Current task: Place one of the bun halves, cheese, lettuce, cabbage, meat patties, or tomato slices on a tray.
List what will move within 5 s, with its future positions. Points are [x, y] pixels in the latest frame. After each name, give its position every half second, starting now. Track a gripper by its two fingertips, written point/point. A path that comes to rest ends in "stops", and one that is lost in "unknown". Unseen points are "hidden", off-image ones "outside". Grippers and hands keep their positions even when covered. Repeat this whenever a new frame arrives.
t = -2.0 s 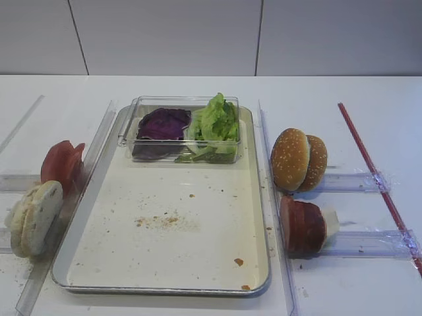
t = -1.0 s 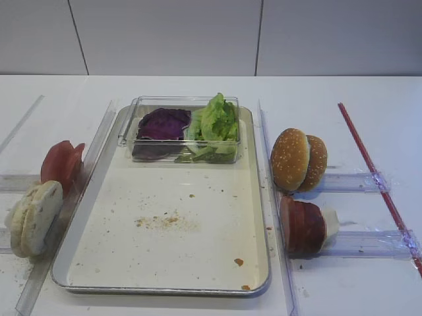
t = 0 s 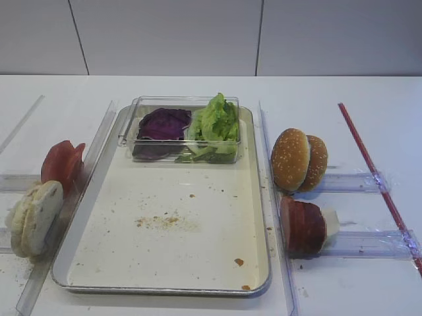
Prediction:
robot's left gripper: outside outside outside outside outside/[31, 204] [22, 184]/[53, 188] [36, 196]/[64, 199] [40, 203]/[66, 206] [41, 208]/[64, 211] [48, 208]/[53, 209] [47, 206]/[52, 206]

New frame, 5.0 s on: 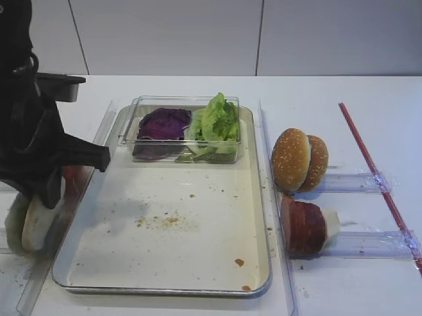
plain bottom bun half: [44, 213] [49, 202] [89, 203] [130, 205] [170, 207] [172, 208] [175, 208] [177, 210] [177, 217] stops
robot's left gripper: [47, 204]/[51, 205] [46, 191]/[51, 191] [98, 190]/[102, 189] [159, 200]/[162, 199] [167, 195]/[169, 195] [169, 192]/[171, 191] [168, 197]/[170, 196] [159, 201]/[170, 197] [138, 204]/[152, 201] [122, 192]/[137, 189] [125, 170]/[142, 169]

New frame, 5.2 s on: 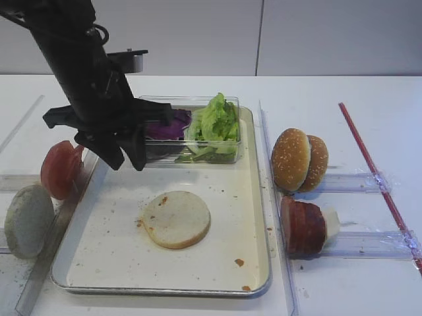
robot's left gripper: [124, 166]/[142, 167] [67, 112]/[87, 114] outside outside outside outside stops

